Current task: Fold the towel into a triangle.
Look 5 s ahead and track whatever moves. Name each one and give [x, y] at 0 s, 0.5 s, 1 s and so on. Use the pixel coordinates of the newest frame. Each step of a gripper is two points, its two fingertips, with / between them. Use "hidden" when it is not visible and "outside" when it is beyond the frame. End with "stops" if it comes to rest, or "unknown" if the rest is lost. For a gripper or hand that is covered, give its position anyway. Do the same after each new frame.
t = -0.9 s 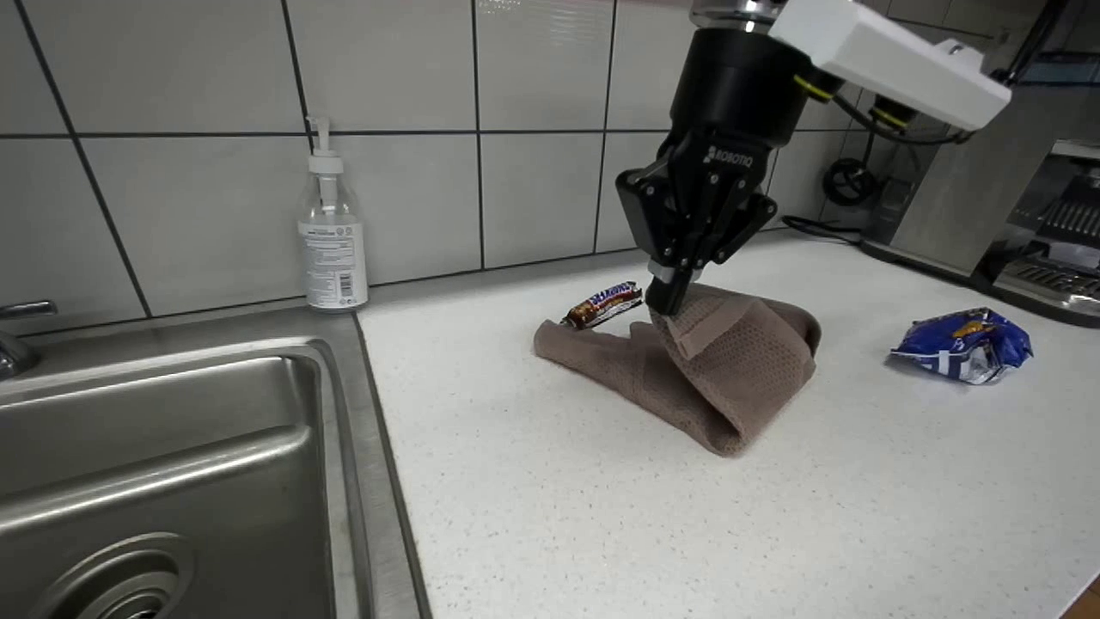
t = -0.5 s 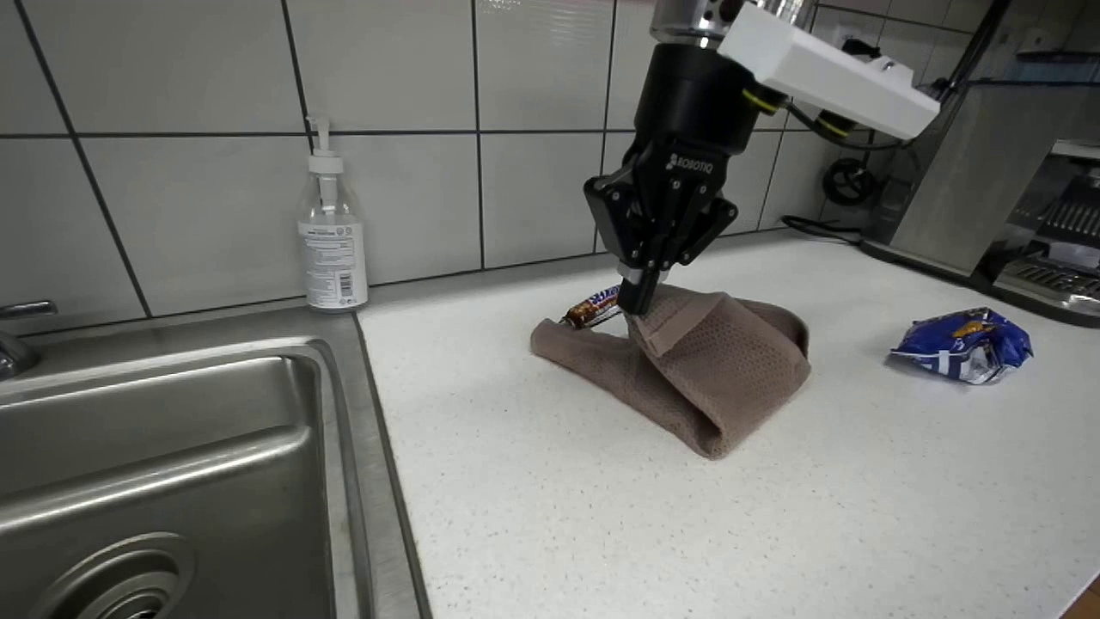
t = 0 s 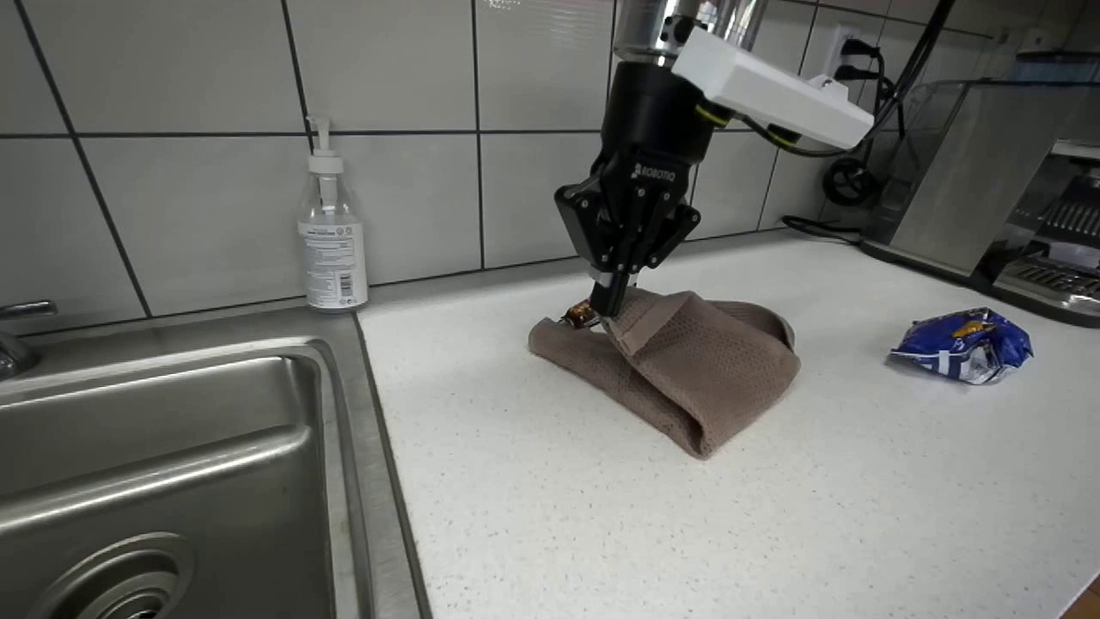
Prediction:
brown towel: [686, 363] [678, 364] [673, 367] [671, 369] stops
gripper: [603, 310]/[602, 310] [580, 315]/[579, 316] [567, 324]/[566, 324] [561, 327]/[560, 327] [557, 331]/[555, 331] [553, 334]/[551, 335] [570, 327]/[531, 331] [586, 313]/[516, 320] [608, 314]/[537, 322] [664, 331]/[593, 345] [736, 339]/[667, 358]

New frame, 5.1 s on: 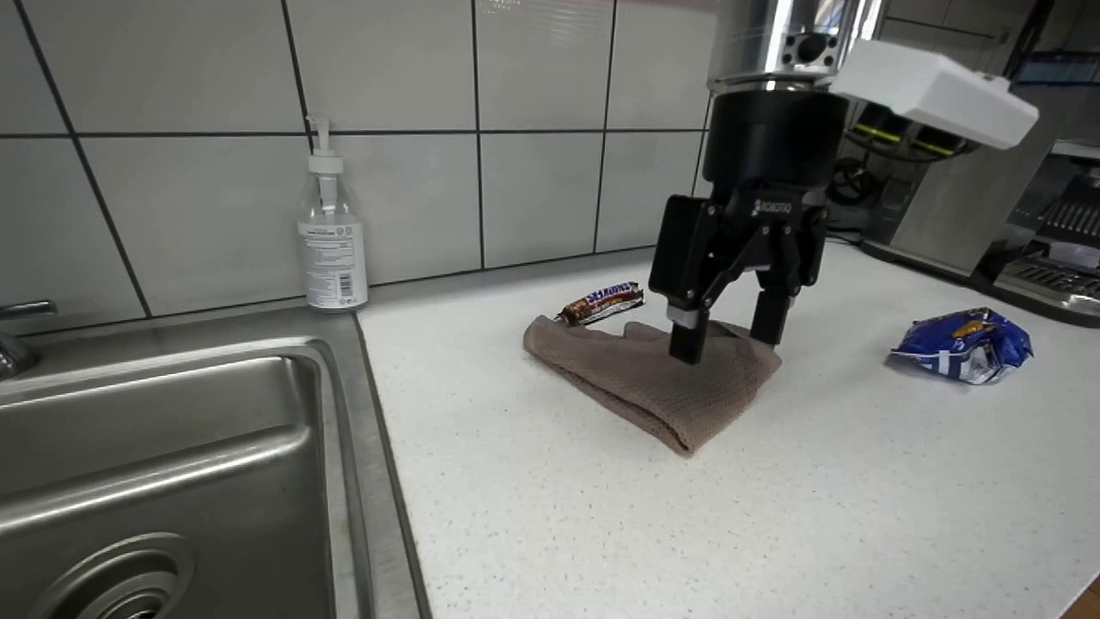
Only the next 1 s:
gripper: [757, 339]/[689, 359] [847, 345]/[783, 369] [898, 357]/[836, 384]

